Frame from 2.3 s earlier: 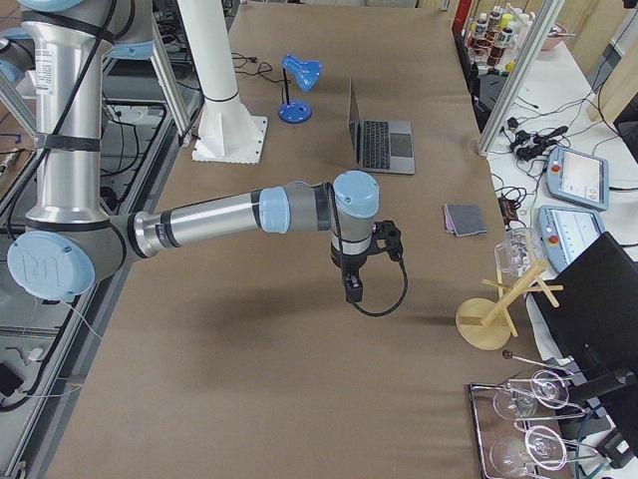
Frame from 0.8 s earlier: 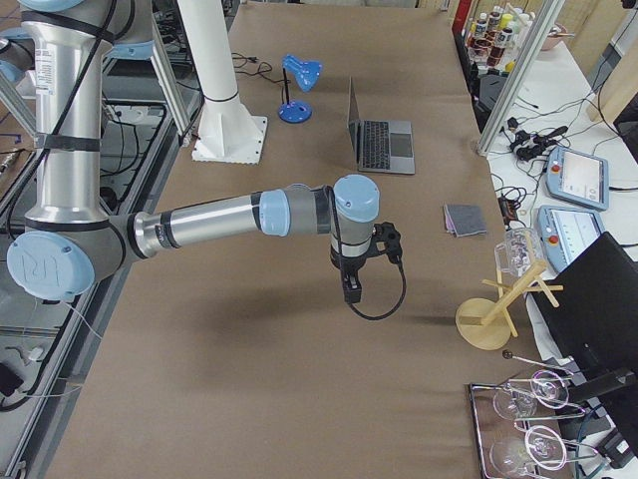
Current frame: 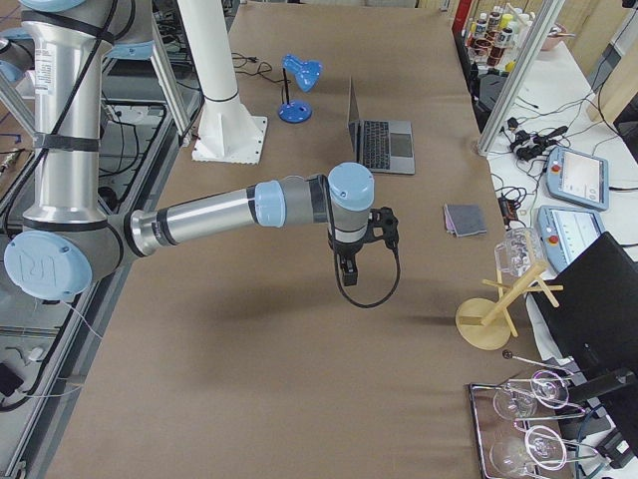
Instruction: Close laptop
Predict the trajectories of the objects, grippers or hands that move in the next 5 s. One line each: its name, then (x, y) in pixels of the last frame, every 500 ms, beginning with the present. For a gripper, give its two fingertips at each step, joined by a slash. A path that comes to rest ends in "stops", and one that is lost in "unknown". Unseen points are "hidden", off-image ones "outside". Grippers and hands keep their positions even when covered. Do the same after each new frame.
robot's left gripper: outside outside (348, 23)/(350, 23) (340, 55)/(340, 55) (334, 74)/(334, 74) (338, 84)/(338, 84) (340, 87)/(340, 87) (343, 88)/(343, 88) (359, 87)/(359, 87) (377, 88)/(377, 88) (389, 96)/(389, 96)
robot's right gripper: (341, 246)/(347, 279) (330, 184)/(333, 214) (322, 153)/(324, 175) (319, 145)/(319, 146) (316, 133)/(316, 133) (327, 125)/(327, 125) (339, 124)/(339, 124) (344, 124)/(344, 124) (355, 124)/(355, 124) (373, 126)/(373, 126) (394, 133)/(394, 133)

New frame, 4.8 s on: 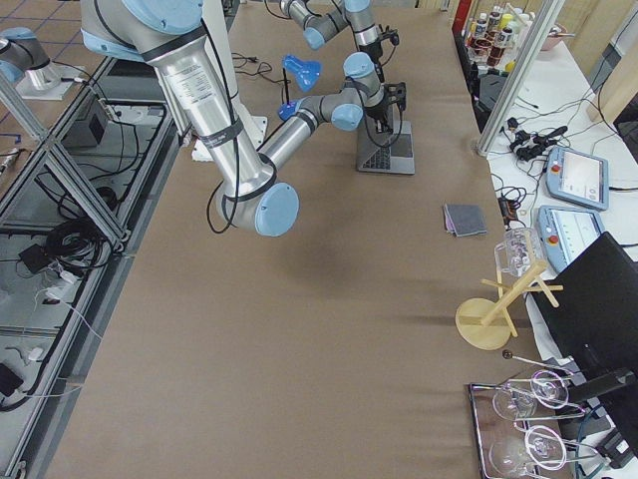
robot's left gripper: (384, 92)/(384, 92) (396, 105)/(396, 105) (402, 114)/(402, 114) (406, 117)/(406, 117) (407, 85)/(407, 85) (385, 29)/(385, 29) (364, 1)/(364, 1) outside/(354, 1) outside/(351, 0) stops
robot's right gripper: (387, 130)/(387, 130) (400, 136)/(400, 136) (403, 148)/(403, 148) (404, 155)/(404, 155) (415, 149)/(415, 149) (408, 199)/(408, 199) (376, 281)/(376, 281) (368, 304)/(370, 311) (369, 286)/(376, 316) (373, 275)/(381, 306) (376, 271)/(384, 303)

